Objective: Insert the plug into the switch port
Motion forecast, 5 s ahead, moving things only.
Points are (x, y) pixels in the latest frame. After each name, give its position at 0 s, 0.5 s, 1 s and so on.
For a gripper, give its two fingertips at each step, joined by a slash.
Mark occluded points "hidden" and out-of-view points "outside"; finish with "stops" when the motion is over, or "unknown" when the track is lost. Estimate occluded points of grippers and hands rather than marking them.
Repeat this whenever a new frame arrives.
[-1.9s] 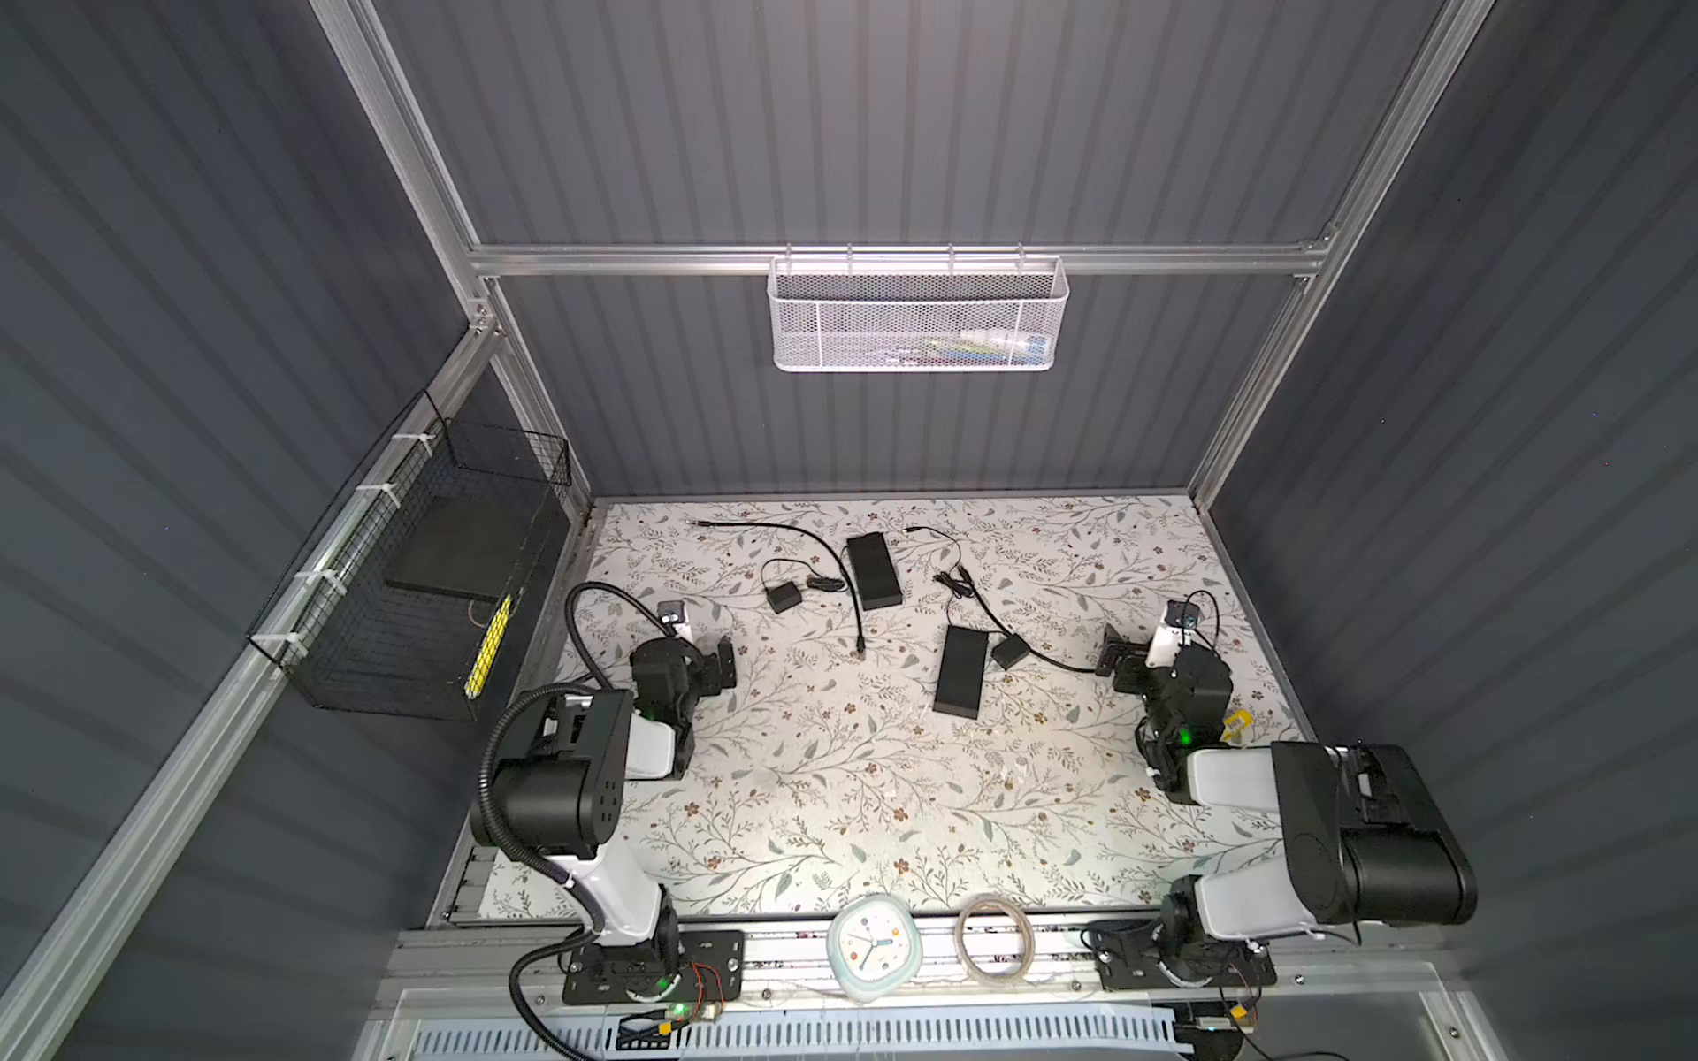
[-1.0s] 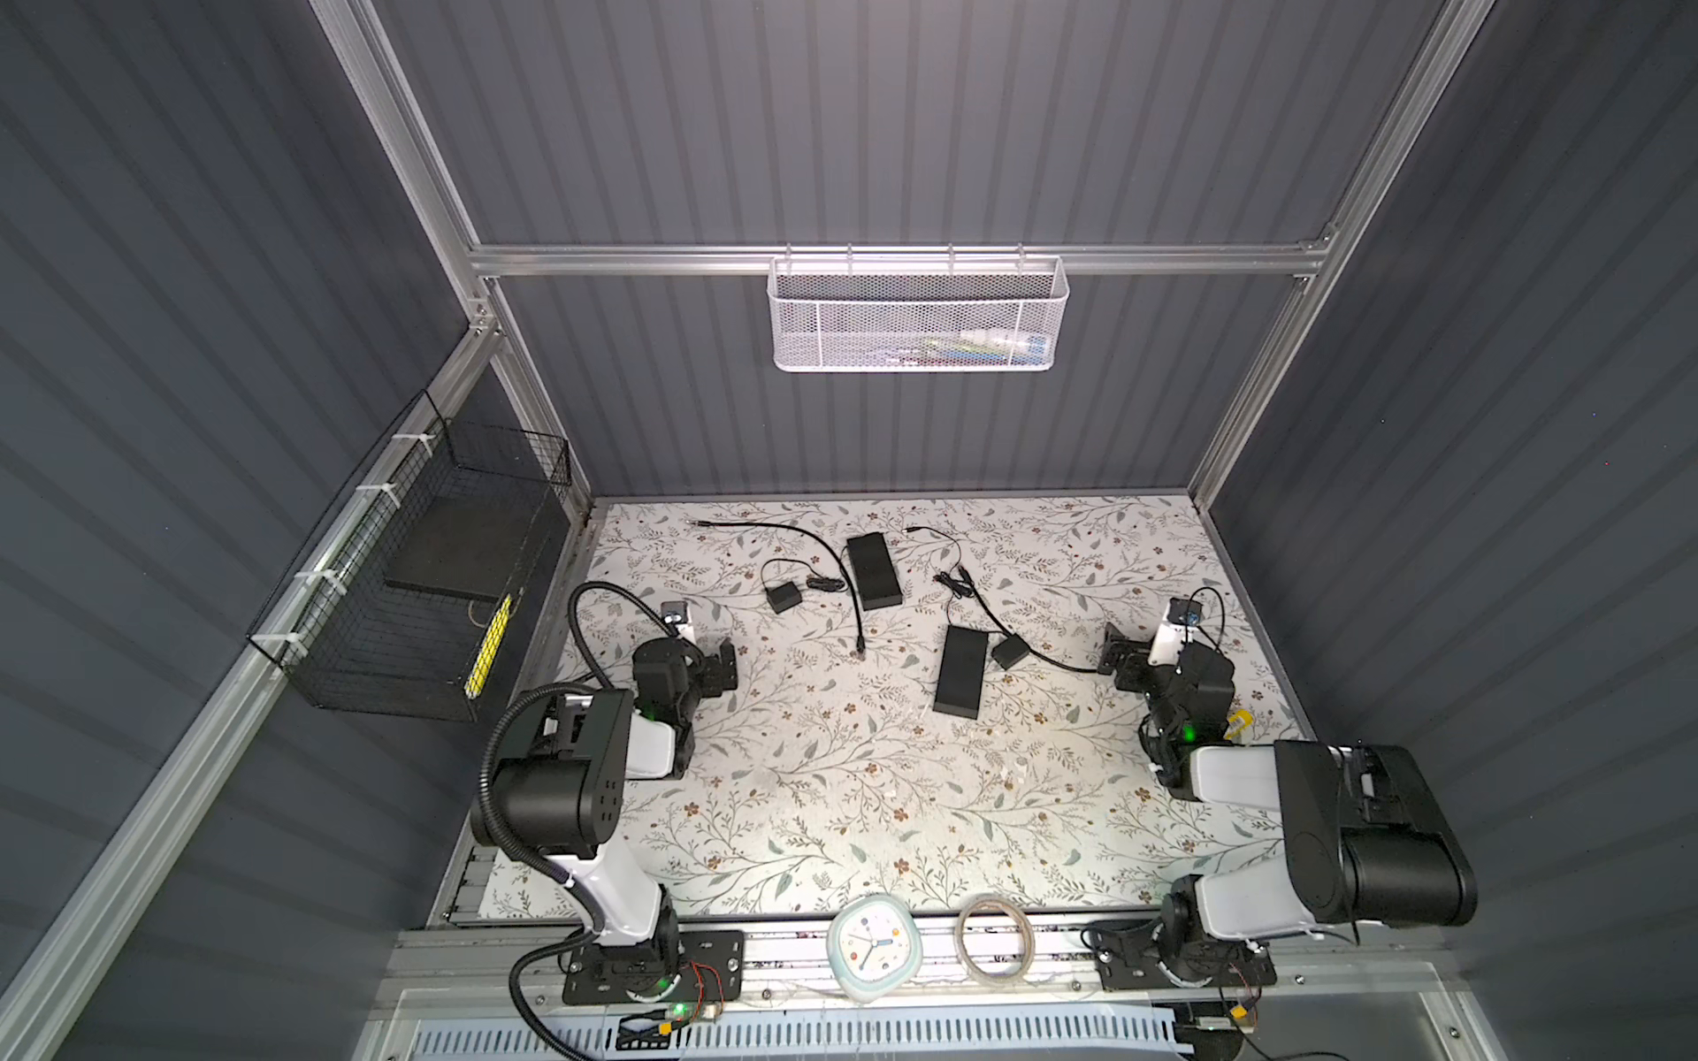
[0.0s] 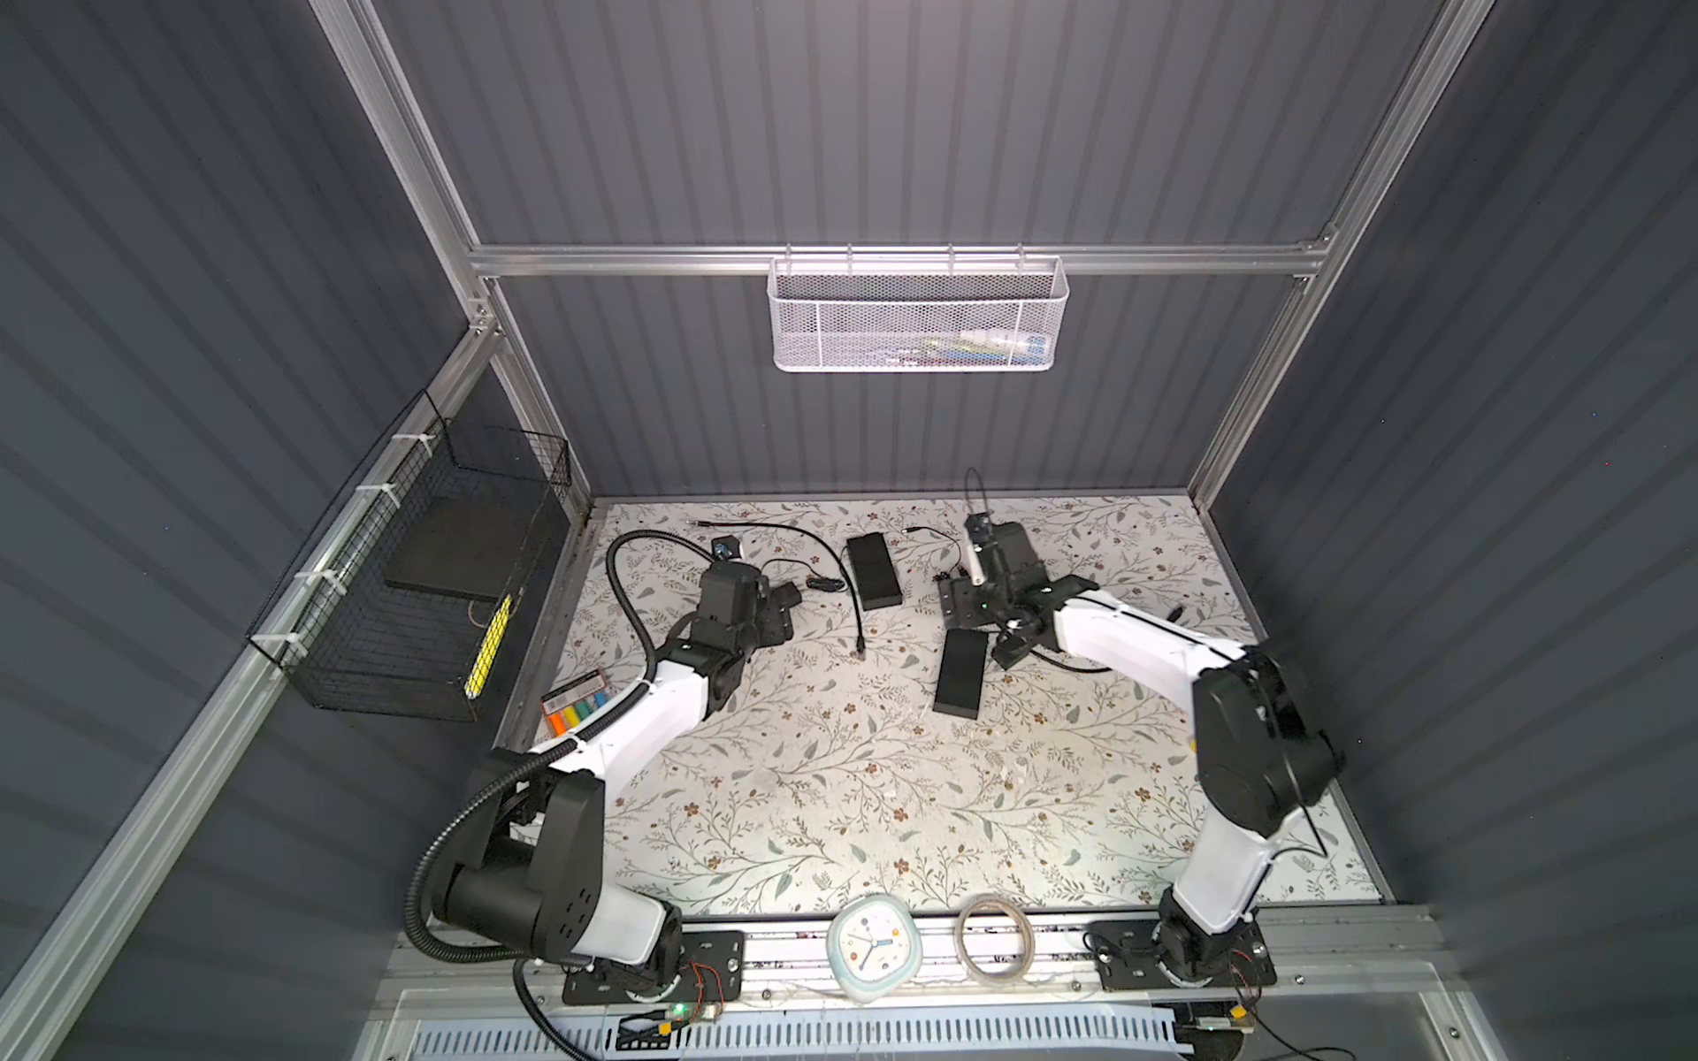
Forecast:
black network switch with blue ports: (873, 570) (873, 570) (880, 577) (901, 598) (815, 698) (818, 724) (825, 743) (835, 748) (833, 746) (853, 723) (852, 717)
robot's left gripper: (737, 607)/(782, 600) (722, 635)/(772, 625) (705, 644)/(757, 632) (712, 648)/(762, 637) (668, 657)/(714, 632) (666, 668)/(711, 642) (715, 646)/(752, 626) (817, 614)/(839, 610) (826, 655)/(838, 651) (836, 664)/(844, 661) (827, 701)/(835, 698)
robot's right gripper: (943, 598)/(994, 588) (854, 570)/(905, 561) (866, 594)/(901, 587) (900, 624)/(938, 615) (810, 717)/(850, 702) (806, 729)/(844, 710) (856, 799)/(896, 750) (877, 823)/(894, 802) (854, 832)/(864, 819) (869, 769)/(884, 760) (868, 745)/(884, 733)

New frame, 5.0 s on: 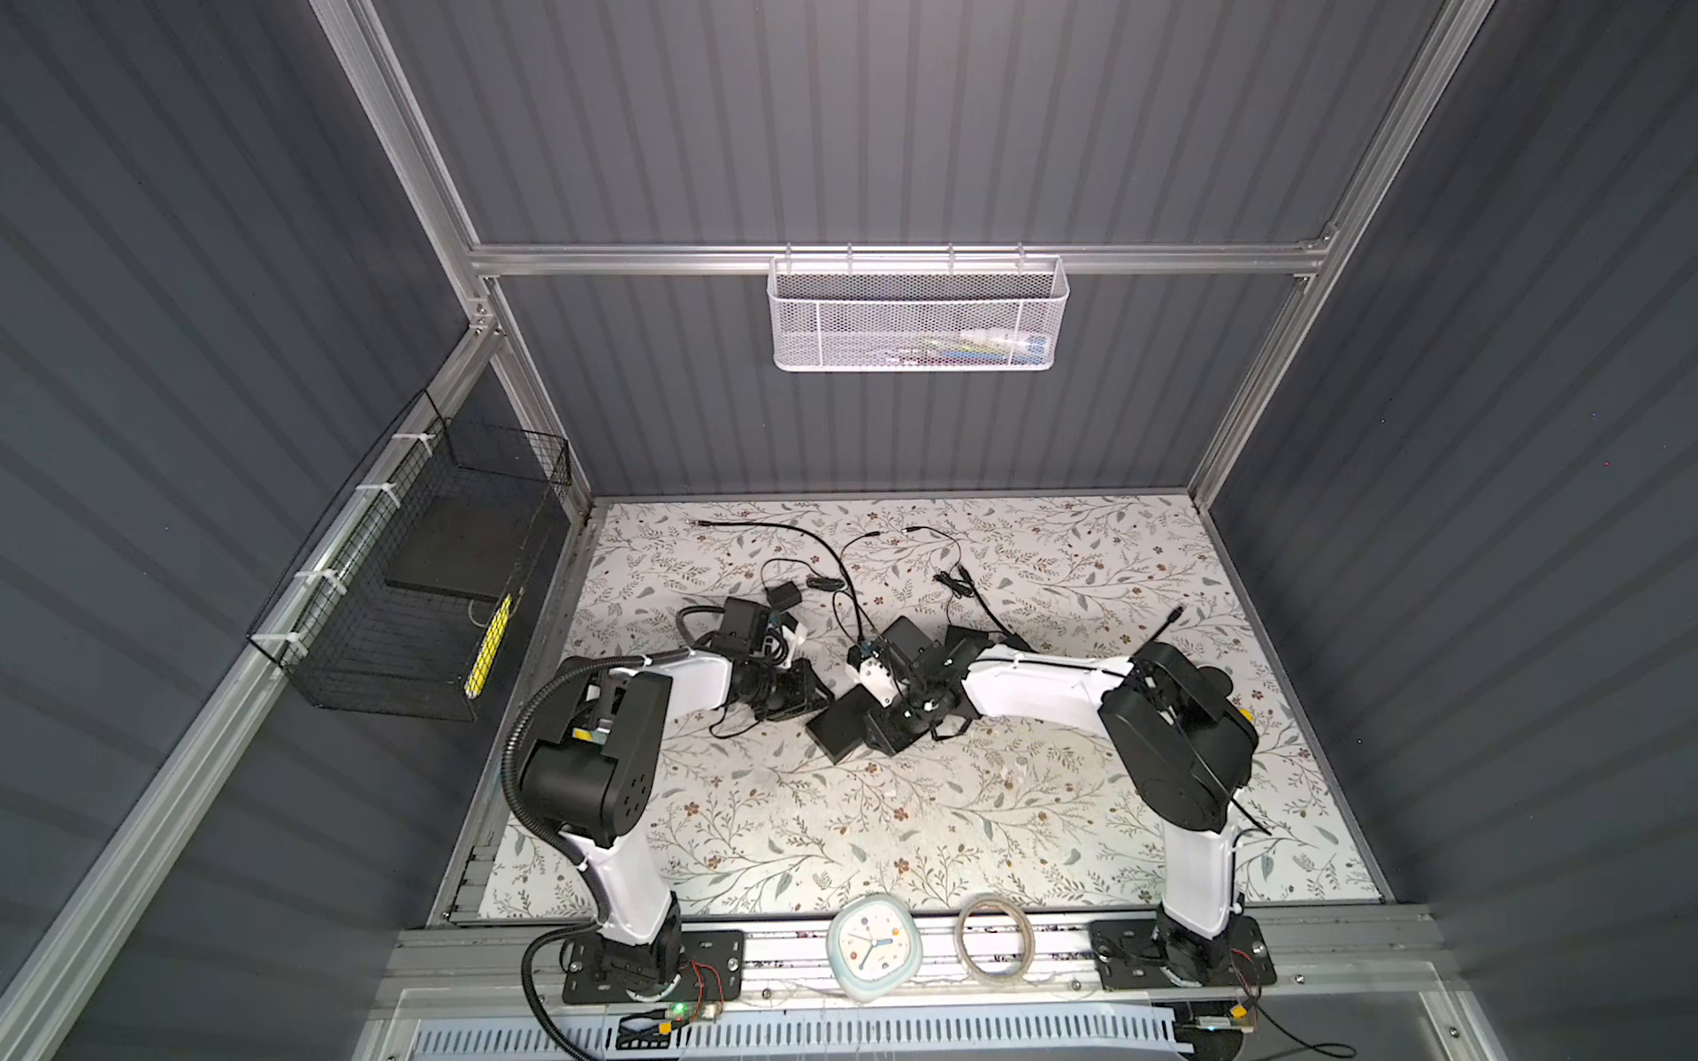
black network switch with blue ports: (852, 716) (844, 720) (819, 724) (812, 713) stops
black ethernet cable: (807, 557) (807, 557) (807, 557) (807, 557) (807, 557) (814, 558) (868, 568) stops
robot's left gripper: (826, 703)/(835, 700) (820, 716)/(828, 713) (799, 756)/(808, 752) (740, 681)/(764, 670) (724, 670)/(756, 658) (716, 672)/(750, 658) (727, 654)/(759, 642) (754, 628)/(787, 621) (782, 624)/(815, 620) (778, 632)/(811, 628) (774, 646)/(807, 642)
robot's right gripper: (869, 744)/(885, 732) (873, 740)/(889, 728) (844, 721)/(860, 708) (860, 672)/(887, 659) (860, 629)/(886, 623) (858, 636)/(878, 631) (949, 638)/(957, 636) (948, 599)/(979, 598) (997, 610)/(1028, 609) (956, 575)/(990, 575) (949, 584)/(974, 581)

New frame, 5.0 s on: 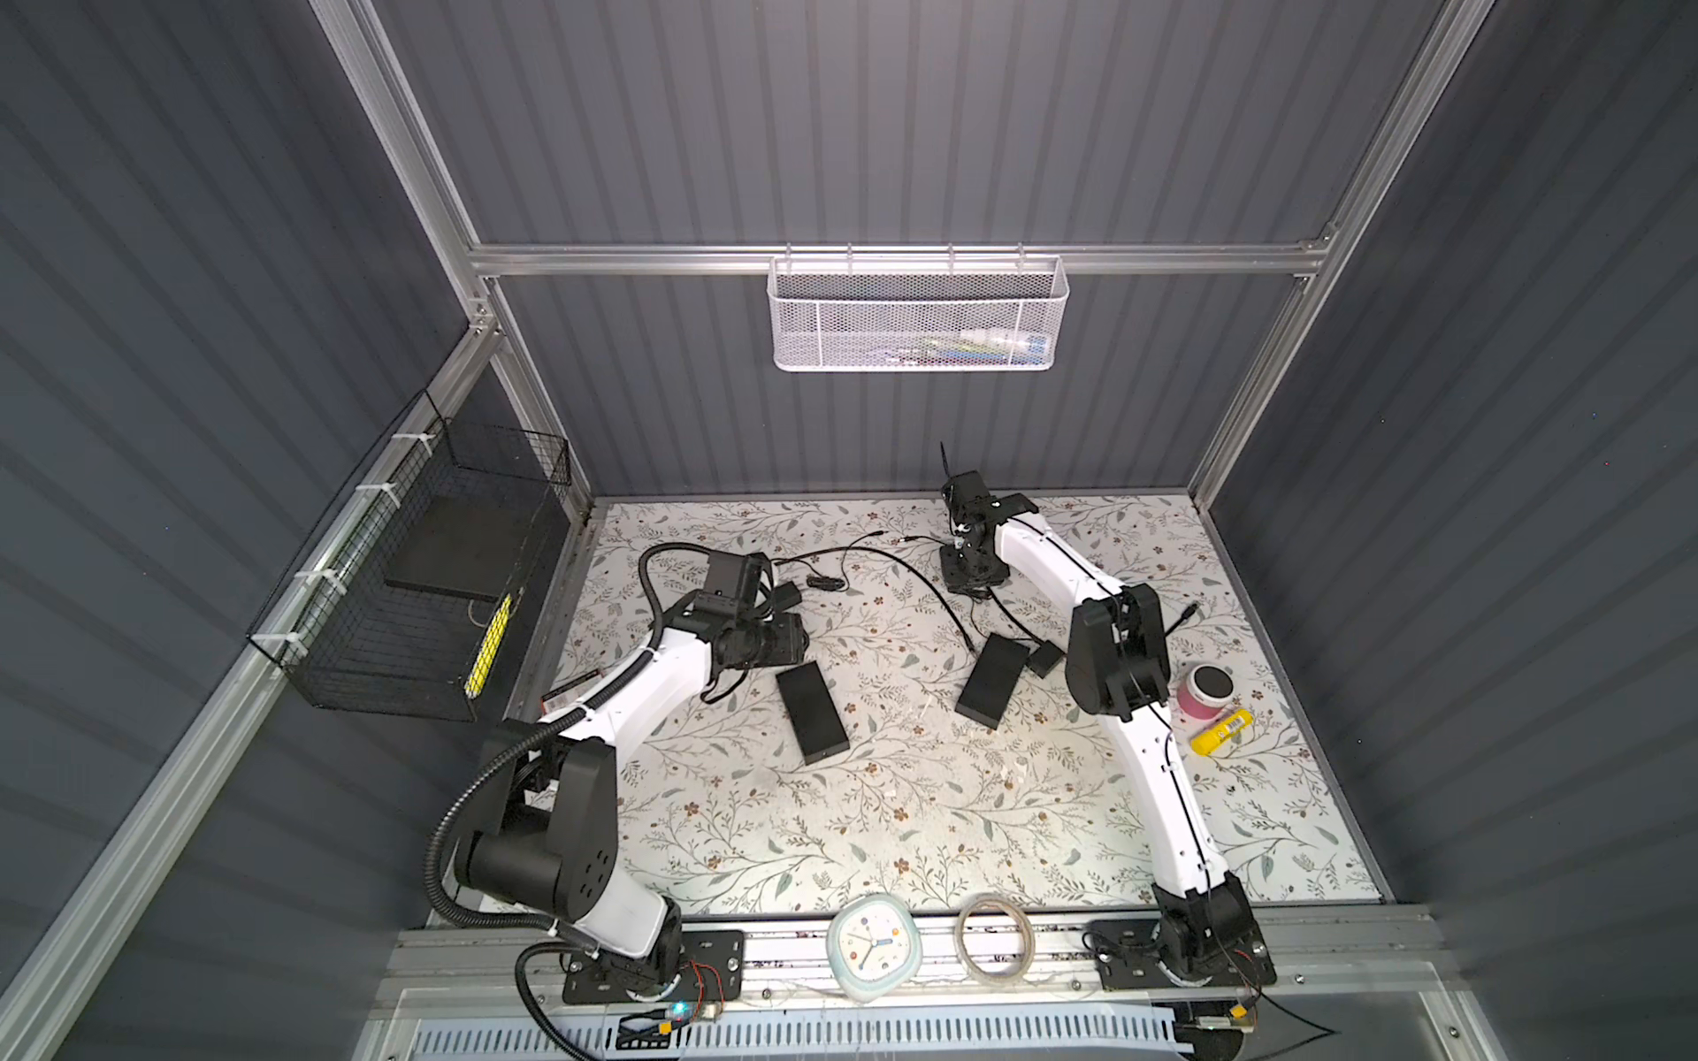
black power adapter with thin cord: (1003, 618) (1006, 621) (1016, 610) (988, 587) (917, 688) (921, 716) (923, 721) (927, 732) (943, 760) stops
robot's left gripper: (774, 645)/(807, 642) (773, 645)/(806, 642) (770, 639)/(804, 637) (764, 628)/(798, 625) (720, 628)/(754, 619) (731, 635)/(764, 626) (736, 632)/(767, 622) (736, 634)/(767, 625) (737, 634)/(768, 625) (737, 654)/(768, 643) (734, 654)/(766, 642)
robot's right gripper: (950, 585)/(975, 581) (962, 590)/(968, 589) (984, 552)/(985, 552) (990, 533)/(991, 533) (904, 631)/(905, 631) (926, 693)/(955, 681) (890, 706)/(918, 687) (903, 762)/(918, 750) (910, 772)/(934, 754) (880, 680)/(899, 663) (872, 679)/(887, 662)

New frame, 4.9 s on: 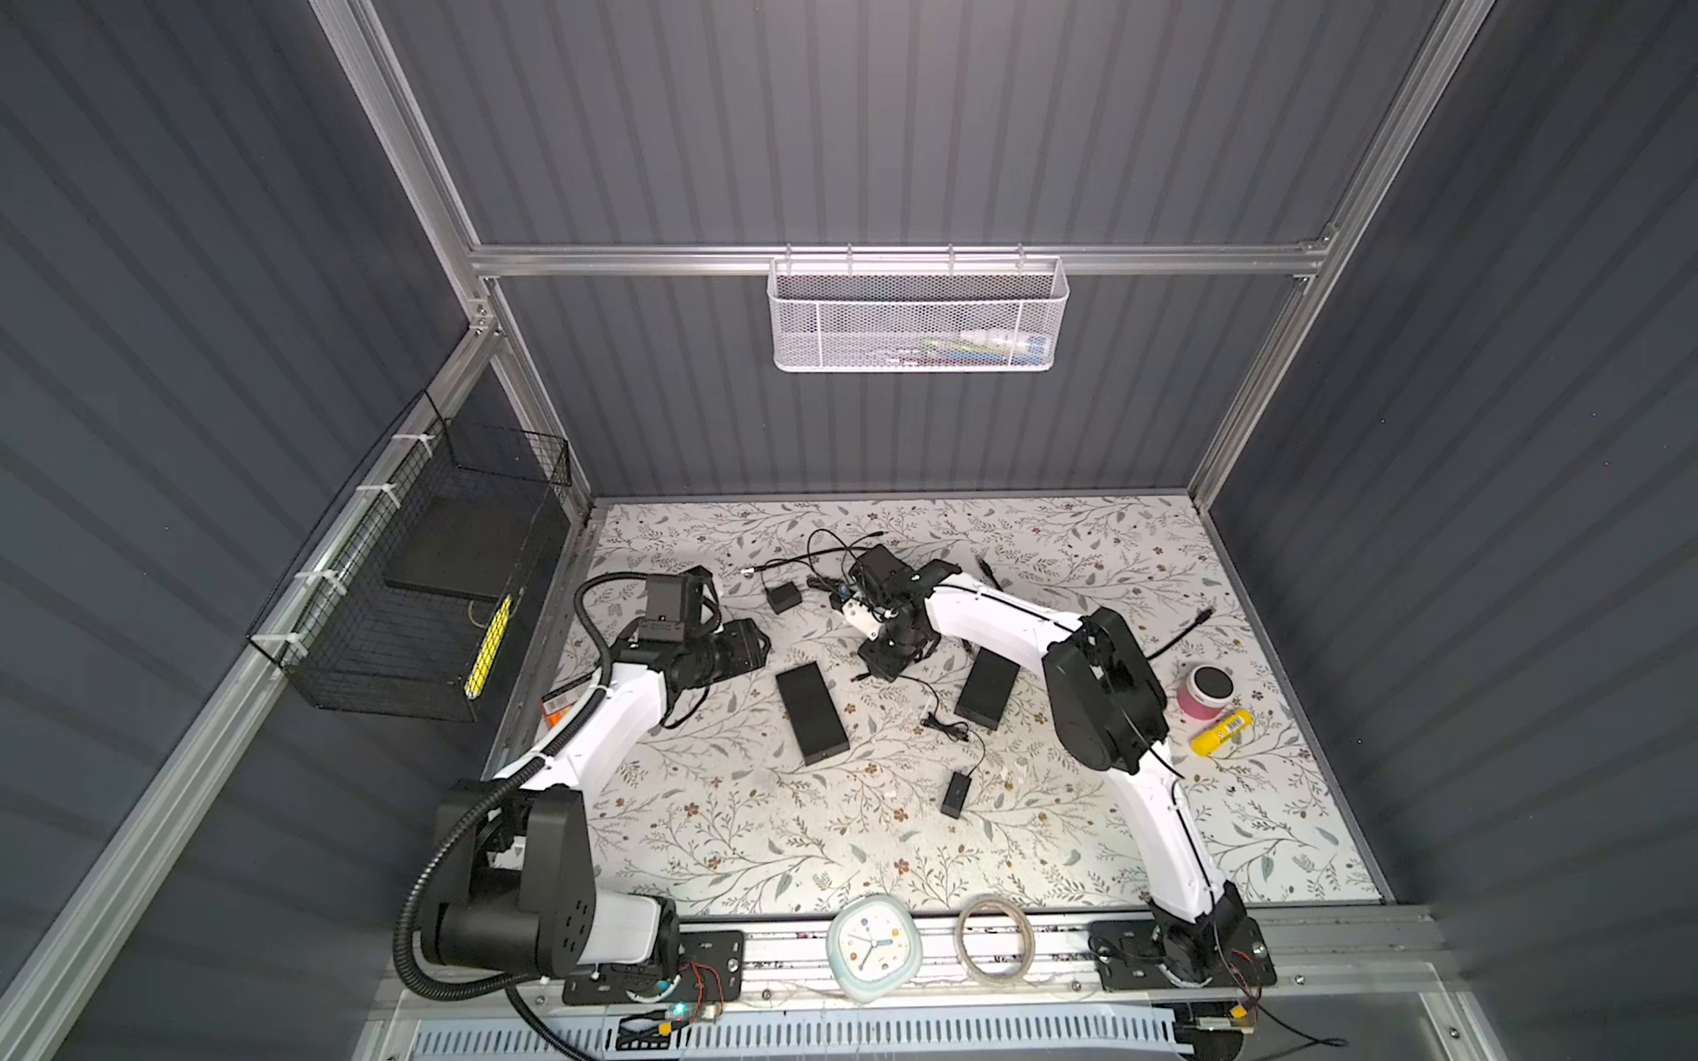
robot's left gripper: (736, 654)/(767, 643) (732, 653)/(764, 642) (730, 655)/(762, 644) (756, 652)/(783, 639) (782, 654)/(805, 641) (746, 650)/(769, 634) (742, 654)/(765, 638) (758, 662)/(779, 646) (825, 649)/(839, 635) (844, 647)/(852, 638) (854, 648)/(858, 642)
robot's right gripper: (873, 674)/(888, 657) (858, 688)/(870, 671) (855, 679)/(855, 679) (876, 658)/(876, 657) (862, 674)/(873, 662) (861, 681)/(871, 668) (849, 685)/(852, 681) (869, 669)/(870, 668) (867, 663)/(868, 662) stops

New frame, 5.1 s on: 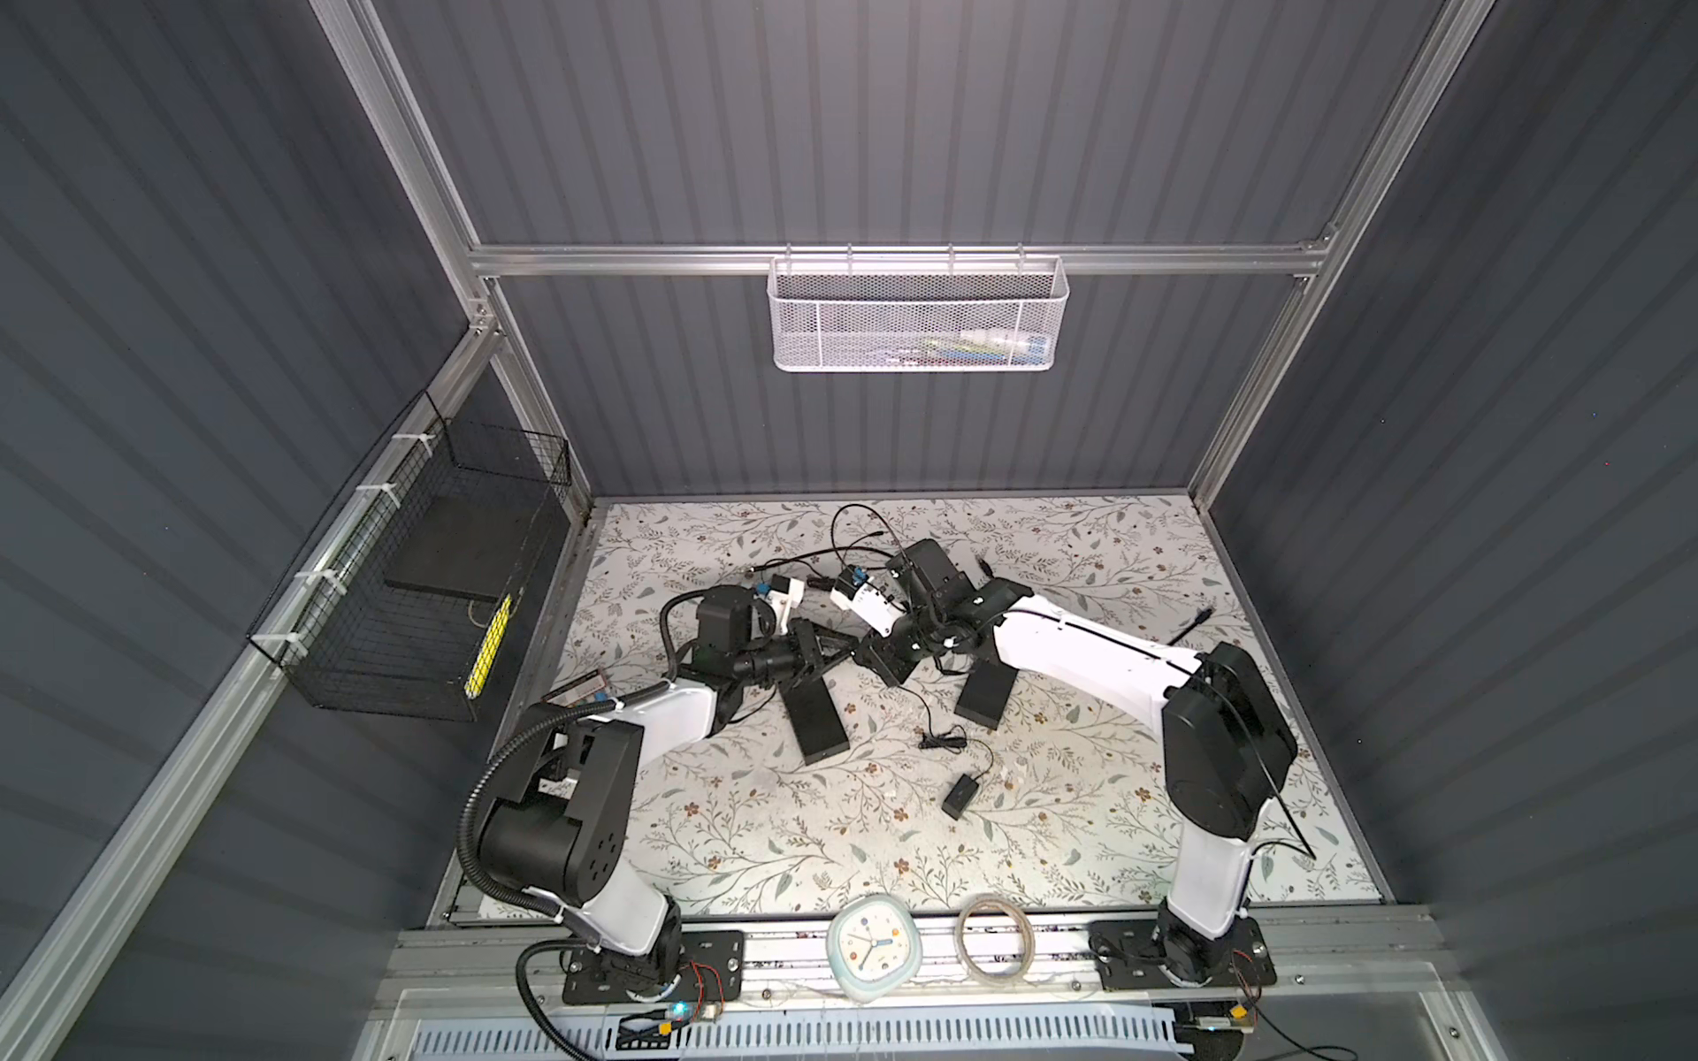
robot's left gripper: (854, 648)/(858, 643) (857, 645)/(857, 644) (857, 647)/(857, 647) (857, 650)/(858, 649) (859, 649)/(859, 649) (859, 647)/(860, 647) (775, 625)/(789, 608) (773, 632)/(788, 616) (798, 635)/(814, 623) (798, 646)/(814, 634) (798, 651)/(814, 639)
robot's right gripper: (857, 659)/(858, 658) (857, 655)/(858, 654) (859, 656)/(866, 648) (875, 663)/(888, 649) (866, 667)/(874, 658) (865, 669)/(868, 666) (868, 687)/(869, 687) (857, 772)/(858, 772) (846, 780)/(847, 780) (841, 771)/(841, 771) (843, 761)/(844, 760)

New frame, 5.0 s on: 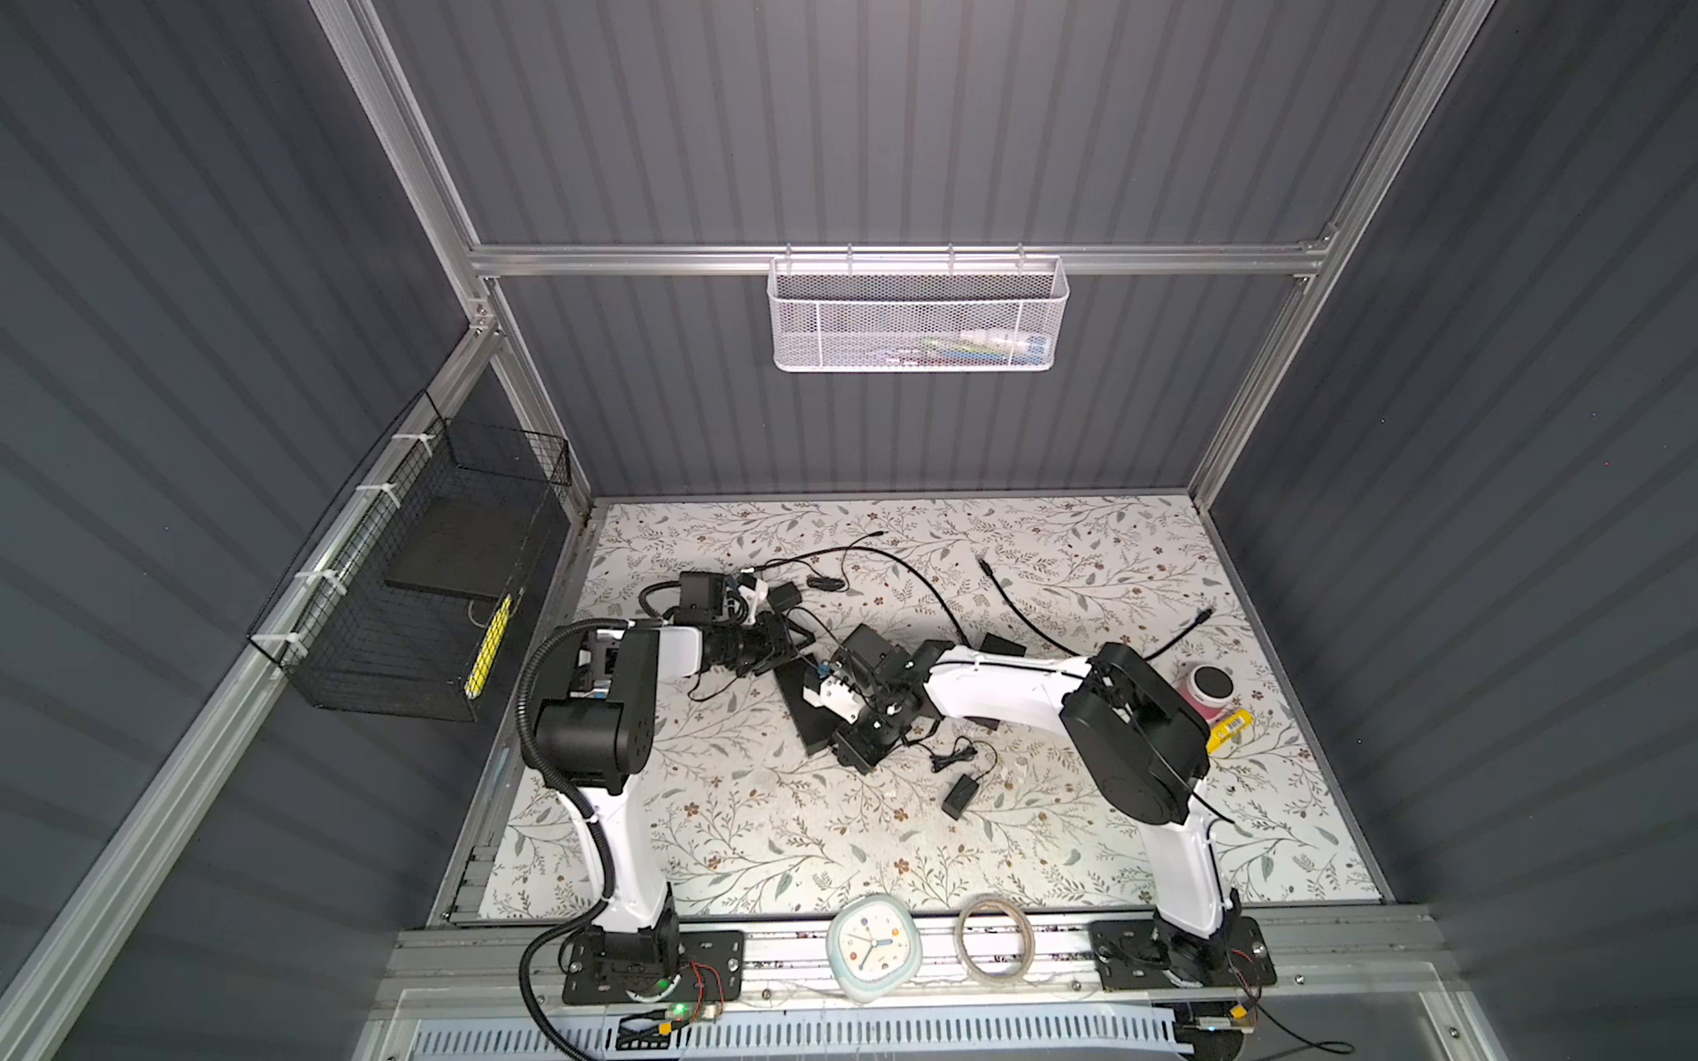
black network switch with blue ports: (812, 703) (812, 702) (812, 701) (812, 697) (813, 691) (821, 686) (826, 681) (831, 679) stops
robot's right gripper: (843, 761)/(844, 760) (843, 760)/(844, 760) (839, 760)/(840, 760) (844, 754)/(845, 754) (850, 742)/(851, 742) (864, 730)/(865, 729) (870, 727)/(871, 726) (878, 720)/(879, 719) (879, 718)/(880, 717) stops

